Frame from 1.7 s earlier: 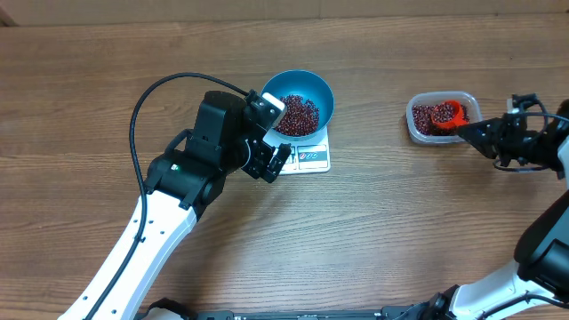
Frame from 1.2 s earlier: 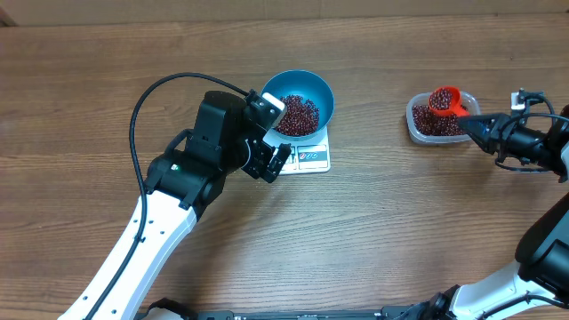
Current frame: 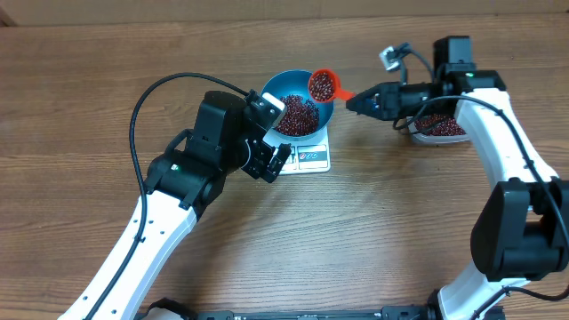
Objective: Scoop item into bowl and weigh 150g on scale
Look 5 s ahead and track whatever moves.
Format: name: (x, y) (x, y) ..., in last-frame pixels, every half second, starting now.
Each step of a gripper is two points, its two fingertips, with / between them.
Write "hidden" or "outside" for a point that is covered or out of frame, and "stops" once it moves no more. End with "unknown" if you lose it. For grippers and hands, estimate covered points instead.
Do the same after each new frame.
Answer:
red measuring scoop: (330, 88) (325, 90) (319, 92) (314, 94) (311, 95) (310, 94) (316, 85) (322, 76) (337, 71) (389, 78) (441, 84)
robot's right gripper: (348, 105)/(348, 105) (334, 110)/(334, 110) (327, 113)/(327, 113) (332, 109)/(332, 109) (329, 111)/(329, 111) (330, 108)/(330, 108) (334, 99)/(334, 99) (335, 102)/(335, 102) (369, 79)/(369, 79) (449, 92)/(449, 92) (464, 108)/(465, 108)

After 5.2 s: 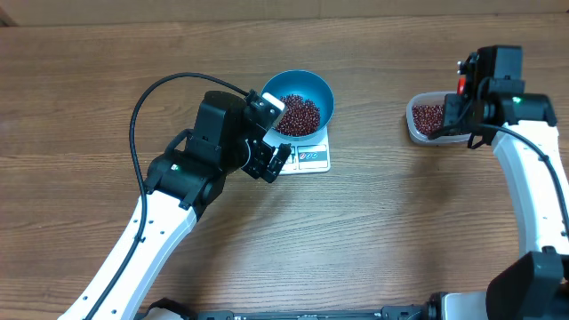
red measuring scoop: (461, 87) (449, 103) (439, 113) (430, 114) (435, 119) (444, 120) (450, 115) (449, 112) (449, 105) (418, 88) (378, 80)
robot's right gripper: (457, 116)/(459, 116) (447, 130)/(447, 130) (433, 136)/(433, 136) (421, 137)/(421, 137) (433, 135)/(433, 135) (448, 135)/(448, 135) (460, 133)/(460, 133) (457, 130)/(457, 130) (460, 124)/(460, 124) (432, 109)/(432, 109) (389, 99)/(389, 99)

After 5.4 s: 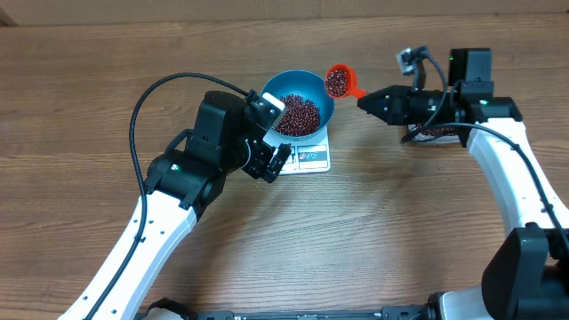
red measuring scoop: (344, 84) (328, 88) (314, 92) (313, 91) (312, 90) (310, 91) (315, 83) (346, 68) (428, 69) (457, 95) (446, 107)
robot's right gripper: (360, 103)/(360, 103) (342, 107)/(342, 107) (330, 110)/(330, 110) (331, 108)/(331, 108) (332, 107)/(332, 107) (332, 107)/(332, 107) (332, 106)/(332, 106) (364, 82)/(364, 82) (440, 98)/(440, 98) (457, 122)/(457, 122) (443, 133)/(443, 133)

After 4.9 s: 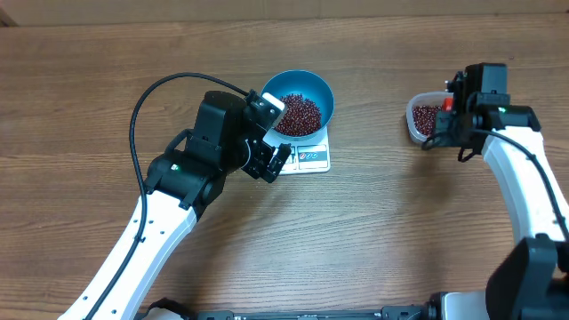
red measuring scoop: (448, 107) (437, 111) (426, 115) (429, 118) (448, 112) (441, 99) (393, 92) (339, 89) (313, 92) stops
robot's right gripper: (447, 131)/(447, 131) (434, 139)/(434, 139) (419, 137)/(419, 137) (428, 132)/(428, 132) (452, 127)/(452, 127) (448, 117)/(448, 117) (405, 112)/(405, 112) (356, 108)/(356, 108) (328, 111)/(328, 111) stops

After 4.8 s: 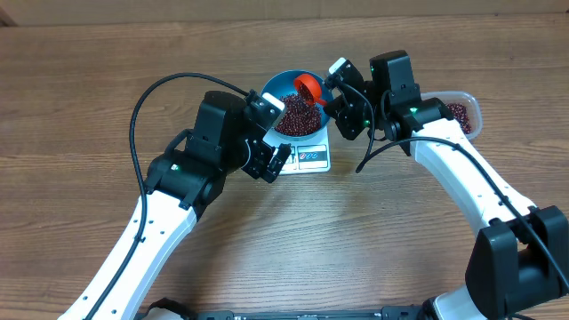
red measuring scoop: (311, 90) (312, 89) (312, 89) (312, 89) (312, 90) (314, 90) (314, 92) (314, 97) (313, 101) stops
robot's right gripper: (327, 108)/(327, 108) (329, 107)/(329, 107) (330, 107)/(330, 107) (330, 107)/(330, 107) (330, 108)/(330, 108) (330, 108)/(330, 108) (330, 108)/(330, 108) (328, 116)/(328, 116) (326, 117)/(326, 117) stops

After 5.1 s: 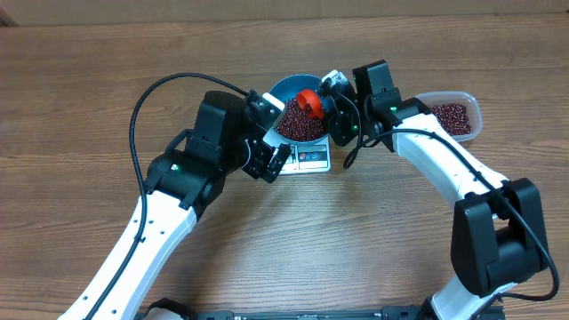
red measuring scoop: (312, 104) (309, 105) (301, 108) (301, 104) (301, 101) (302, 100) (302, 100) (305, 99) (309, 97) (314, 95) (317, 89)
robot's right gripper: (325, 121)/(325, 121) (322, 122)/(322, 122) (310, 128)/(310, 128) (304, 128)/(304, 128) (316, 117)/(316, 117) (318, 116)/(318, 116) (318, 115)/(318, 115) (318, 113)/(318, 113) (318, 113)/(318, 113) (332, 109)/(332, 109) (333, 108)/(333, 108)

